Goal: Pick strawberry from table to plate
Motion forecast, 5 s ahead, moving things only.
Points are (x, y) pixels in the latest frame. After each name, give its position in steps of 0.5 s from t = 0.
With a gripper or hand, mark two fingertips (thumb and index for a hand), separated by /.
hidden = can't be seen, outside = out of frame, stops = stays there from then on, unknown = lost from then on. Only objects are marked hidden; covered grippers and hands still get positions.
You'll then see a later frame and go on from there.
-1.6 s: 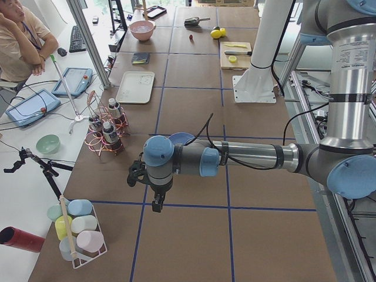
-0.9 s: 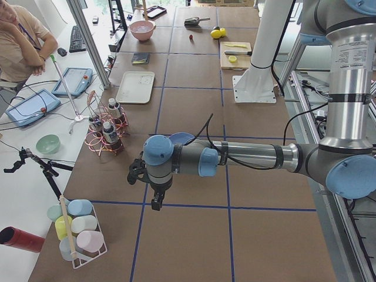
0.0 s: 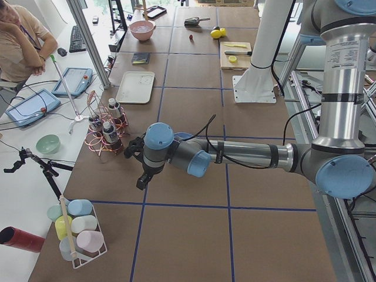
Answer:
blue plate: (182, 145) (182, 145) (182, 145) (182, 145) (182, 143) (182, 141) (184, 128) (187, 108) (190, 89) (190, 85) (191, 85)
robot's left gripper: (141, 183)/(155, 168) (138, 172)/(153, 159) (157, 171)/(169, 157) (169, 168)/(175, 154) (176, 163)/(179, 153) (177, 158)/(178, 156) (176, 136)/(176, 136) (176, 106)/(176, 106) (186, 96)/(186, 95) (187, 97)/(188, 94) (175, 103)/(180, 91)

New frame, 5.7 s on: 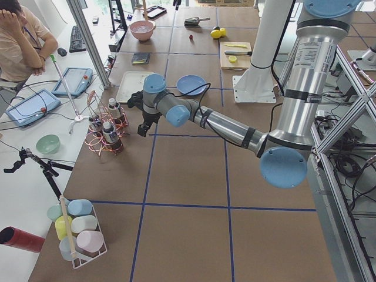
red strawberry: (191, 37) (191, 37) (191, 37) (191, 37) (191, 37) (191, 37) (191, 37) (189, 38) (185, 44) (184, 57) (187, 78)
hand on the left: (7, 16)/(4, 10) (6, 18)/(2, 13) (4, 20)/(0, 16) (4, 20)/(0, 16) (5, 20)/(1, 15) (5, 19)/(1, 15) (5, 19)/(1, 15) (5, 19)/(1, 15) (5, 20)/(1, 15) (6, 21)/(2, 16) (7, 22)/(2, 18)
robot's left gripper: (145, 132)/(156, 121) (142, 170)/(151, 153) (154, 203)/(162, 183) (154, 201)/(162, 180) (153, 199)/(161, 178) (152, 198)/(160, 178) (152, 197)/(160, 177) (152, 197)/(160, 176) (151, 196)/(160, 175) (150, 193)/(159, 173) (150, 192)/(159, 172)
robot's right gripper: (177, 13)/(174, 9) (177, 16)/(174, 11) (178, 22)/(176, 18) (185, 32)/(183, 27) (190, 37)/(187, 31) (191, 40)/(188, 34) (191, 41)/(188, 36) (189, 41)/(188, 39) (183, 47)/(183, 45) (180, 62)/(180, 60) (185, 83)/(185, 80)

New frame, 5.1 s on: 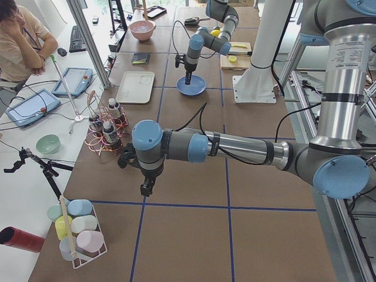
robot's left gripper: (150, 192)/(159, 172) (149, 192)/(159, 172) (149, 192)/(159, 172) (150, 194)/(159, 174) (153, 198)/(161, 178) (157, 201)/(165, 181) (160, 203)/(167, 182) stops
robot's right gripper: (185, 85)/(186, 82) (188, 88)/(188, 84) (186, 88)/(186, 79) (168, 61)/(168, 53) (166, 23)/(164, 17) (178, 11)/(177, 5) (182, 11)/(182, 6) (188, 13)/(188, 8) (191, 12)/(191, 7) stops

